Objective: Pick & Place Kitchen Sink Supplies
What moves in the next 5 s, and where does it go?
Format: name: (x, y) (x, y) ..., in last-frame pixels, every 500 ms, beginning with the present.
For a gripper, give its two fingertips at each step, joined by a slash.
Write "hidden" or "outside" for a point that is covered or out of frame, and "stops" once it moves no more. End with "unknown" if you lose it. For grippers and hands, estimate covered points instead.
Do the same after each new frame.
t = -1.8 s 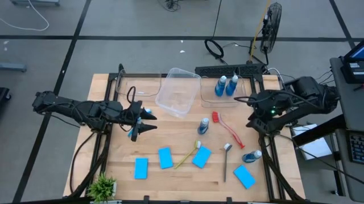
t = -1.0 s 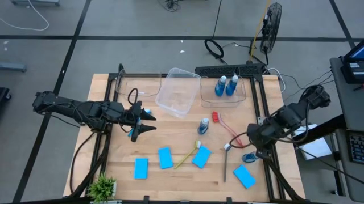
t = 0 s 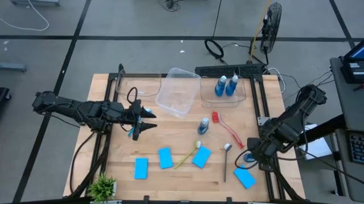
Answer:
blue dish soap bottle: (251, 156) (252, 156) (253, 156) (253, 156) (253, 156) (253, 156) (253, 156) (253, 156) (253, 156) (253, 155) (245, 151)
robot's right gripper: (260, 159)/(260, 152) (263, 160)/(263, 155) (265, 155)/(266, 152) (269, 151)/(269, 149) (268, 153)/(268, 149) (264, 160)/(265, 151) (262, 160)/(263, 150) (259, 157)/(260, 149) (258, 157)/(259, 150) (258, 156)/(259, 151) (254, 152)/(254, 147)

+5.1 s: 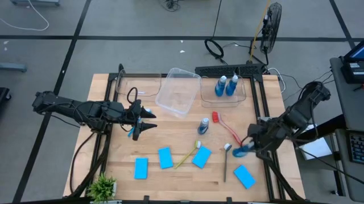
blue dish soap bottle: (243, 150) (239, 127) (236, 104) (234, 91) (235, 93) stops
robot's left gripper: (157, 117)/(157, 125) (157, 116)/(157, 124) (157, 115)/(158, 123) (157, 115)/(158, 123) (157, 115)/(158, 123) (157, 115)/(158, 123) (157, 112)/(158, 120) (157, 111)/(158, 119) stops
robot's right gripper: (250, 148)/(250, 144) (235, 113)/(237, 108) (237, 88)/(240, 84) (239, 92)/(240, 87) (238, 97)/(240, 92) (237, 99)/(239, 95) (238, 99)/(240, 95) (238, 97)/(240, 91) (237, 92)/(239, 85) (238, 82)/(241, 75) (239, 93)/(239, 88)

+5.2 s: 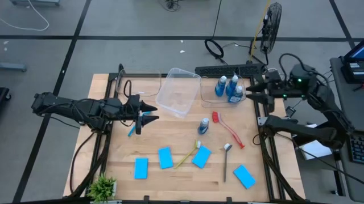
robot's left gripper: (158, 109)/(159, 117) (160, 109)/(160, 116) (167, 109)/(168, 115) (174, 109)/(177, 116) (187, 111)/(189, 119) (197, 112)/(200, 121) (199, 112)/(203, 119) (203, 112)/(207, 119) (204, 113)/(208, 119) (205, 114)/(209, 122) (204, 112)/(210, 125)
robot's right gripper: (244, 95)/(245, 90) (251, 100)/(252, 95) (246, 102)/(248, 97) (251, 102)/(253, 98) (246, 100)/(249, 95) (237, 101)/(239, 97) (233, 101)/(234, 97) stops

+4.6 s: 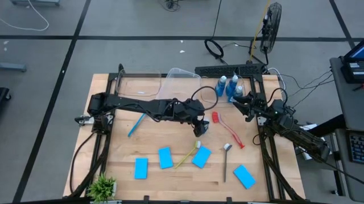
blue dish soap bottle: (203, 126) (203, 126) (203, 126) (203, 126) (203, 126) (203, 126) (203, 126) (203, 126) (203, 125) (204, 121) (207, 105)
robot's left gripper: (205, 114)/(209, 122) (204, 112)/(210, 126) (208, 112)/(213, 123) (207, 112)/(212, 123) (205, 110)/(210, 122) (204, 109)/(210, 122) (204, 112)/(210, 124) (204, 113)/(209, 121) (206, 116)/(208, 121) (209, 115)/(211, 120) (218, 102)/(221, 107)

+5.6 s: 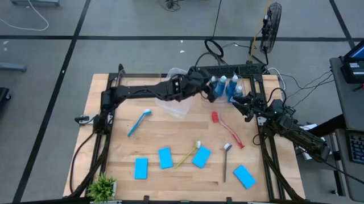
blue dish soap bottle: (211, 86) (211, 88) (211, 90) (210, 92) (209, 92) (208, 92) (208, 92) (208, 93) (212, 96) (219, 99) (219, 99)

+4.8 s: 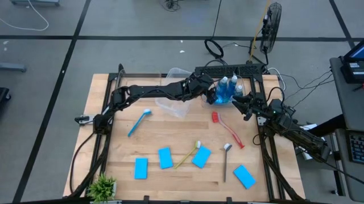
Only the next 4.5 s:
robot's left gripper: (210, 81)/(215, 87) (212, 78)/(217, 85) (202, 91)/(206, 99) (195, 90)/(199, 98) (194, 83)/(198, 90) (188, 68)/(192, 76) (173, 58)/(178, 65) (159, 57)/(165, 63) stops
robot's right gripper: (232, 102)/(232, 98) (232, 101)/(232, 98) (234, 99)/(234, 96) (236, 96)/(236, 91) (228, 94)/(230, 89) (226, 99)/(229, 93) (224, 102)/(226, 96) stops

